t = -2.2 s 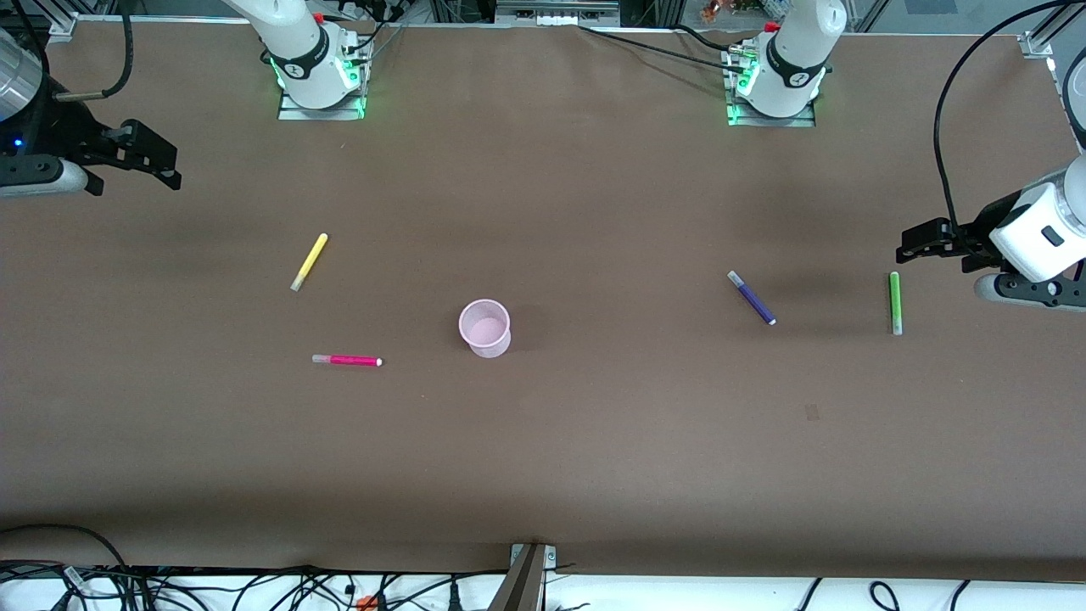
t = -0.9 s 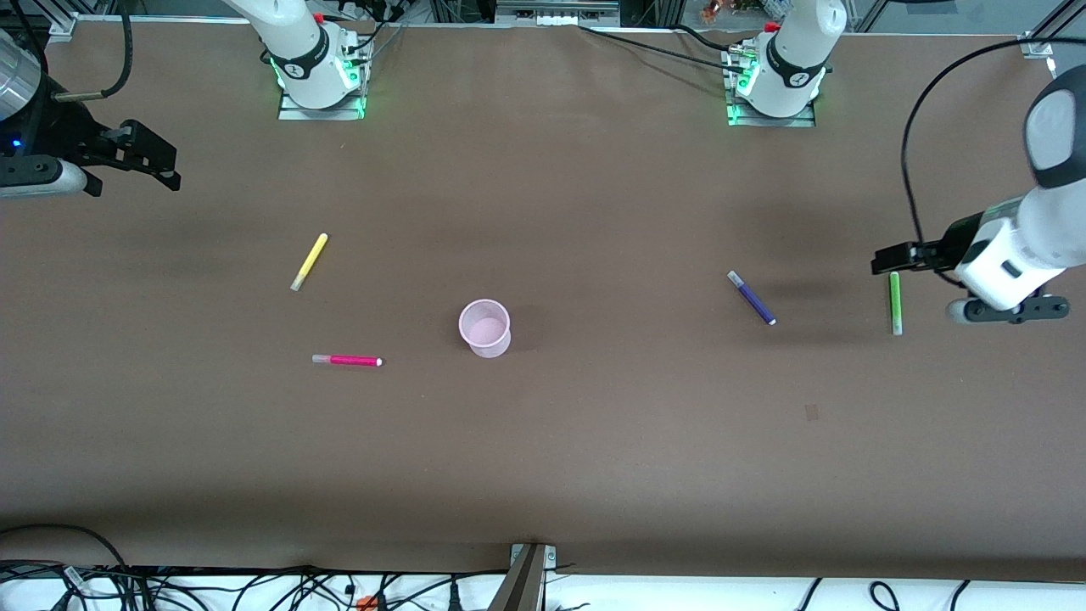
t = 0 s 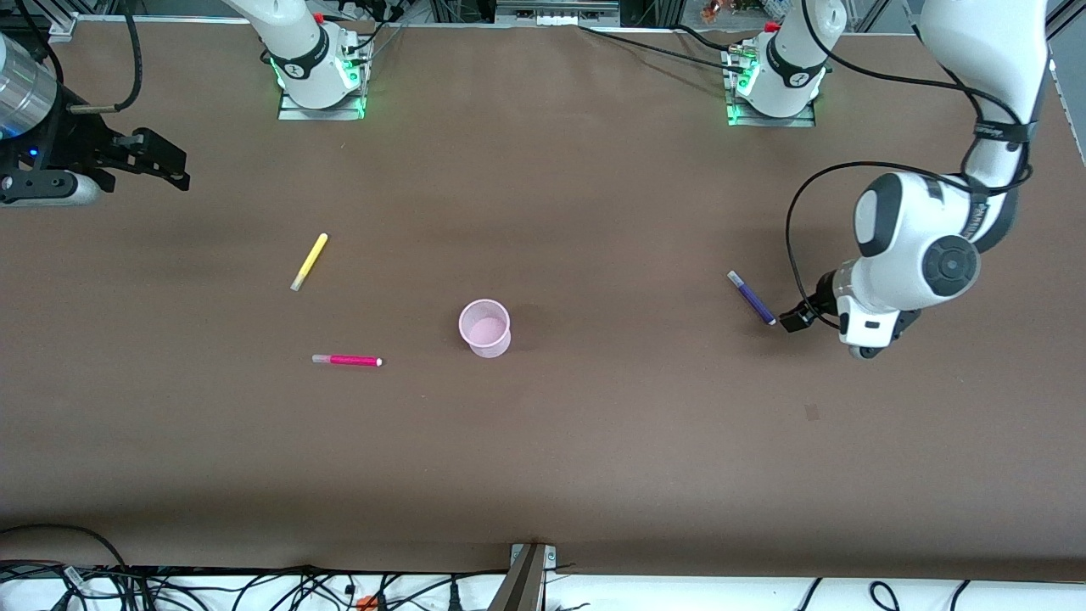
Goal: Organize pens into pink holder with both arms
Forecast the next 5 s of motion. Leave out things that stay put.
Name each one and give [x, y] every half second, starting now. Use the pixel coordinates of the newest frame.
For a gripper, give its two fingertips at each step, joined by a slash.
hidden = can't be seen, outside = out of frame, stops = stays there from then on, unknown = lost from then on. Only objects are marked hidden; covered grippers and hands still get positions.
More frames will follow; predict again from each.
purple pen: [752, 299] [752, 299] [752, 299] [750, 299] [748, 304] [708, 316] [621, 326] [561, 336] [527, 335] [514, 332] [505, 330]
pink pen: [346, 360] [346, 360] [346, 360] [346, 360] [346, 360] [346, 360] [347, 361] [345, 370] [346, 371] [347, 355] [347, 337]
robot's left gripper: [782, 319]/[816, 289] [769, 318]/[794, 287] [757, 319]/[779, 291] [756, 319]/[771, 300] [759, 318]/[764, 312] [734, 339]/[738, 332] [634, 341]/[637, 332] [574, 351]/[577, 342] [540, 351]/[544, 343] [510, 340]/[516, 334] [505, 340]/[511, 334]
robot's right gripper: [116, 186]/[184, 185] [171, 197]/[230, 213] [261, 265]/[300, 297] [329, 322]/[354, 359] [349, 343]/[370, 380] [357, 343]/[375, 375] [362, 349]/[373, 367] [365, 354]/[371, 363] [365, 352]/[370, 358] [360, 338]/[365, 344] [369, 325]/[373, 331]

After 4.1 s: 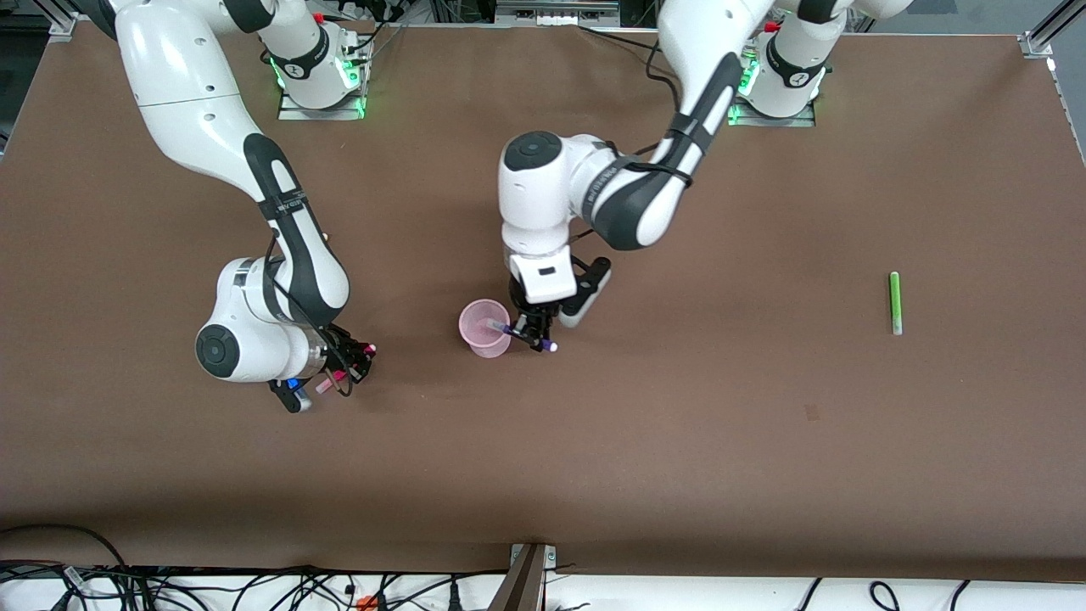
purple pen: [521, 334] [512, 332] [504, 330] [496, 328] [496, 327] [489, 322] stops
pink pen: [346, 370] [347, 352] [347, 333] [348, 316] [354, 319] [361, 319] [392, 319] [461, 323] [484, 326] [488, 328] [493, 330]
robot's left gripper: [534, 348]/[539, 341] [508, 339]/[514, 333] [502, 338]/[509, 333] [498, 337]/[505, 332] [500, 340]/[509, 333] [497, 362]/[529, 336] [597, 375]/[630, 340] [764, 318]/[814, 288] [837, 278]/[899, 273] [869, 269]/[931, 271] [876, 271]/[936, 271]
robot's right gripper: [365, 349]/[370, 355] [361, 335]/[366, 341] [372, 321]/[377, 327] [363, 288]/[367, 295] [369, 291]/[373, 298] [373, 291]/[377, 298] [405, 289]/[408, 296] [483, 295]/[485, 303] [498, 305]/[499, 315] [511, 315]/[512, 325] [513, 324]/[512, 334]

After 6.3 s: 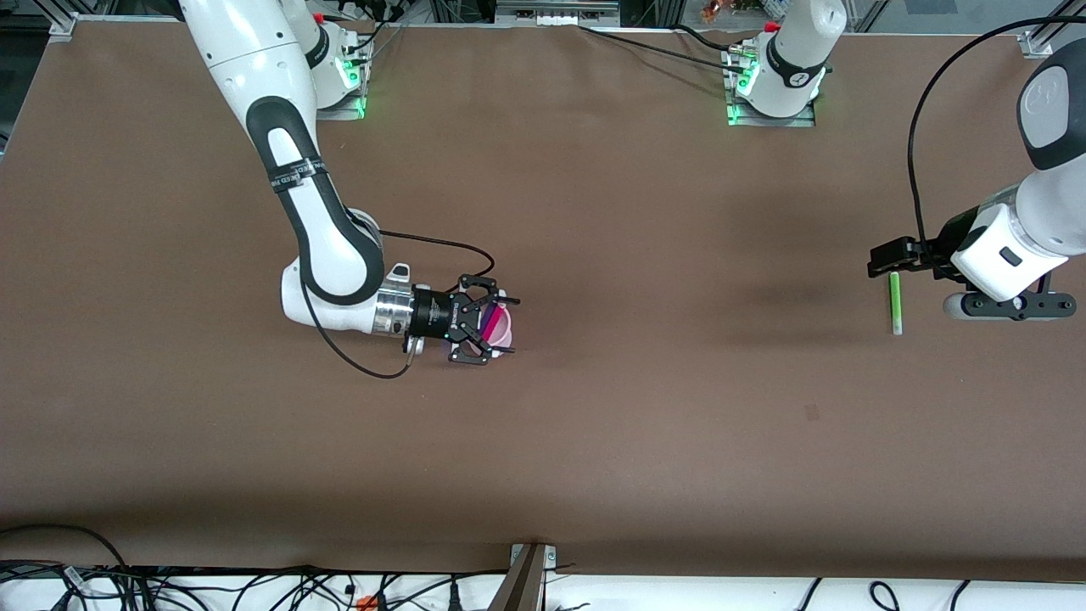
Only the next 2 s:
robot's right gripper: [519, 303]/[515, 348] [477, 305]/[474, 357] [396, 272]/[411, 315] [263, 233]/[303, 247] [141, 188]/[203, 182]

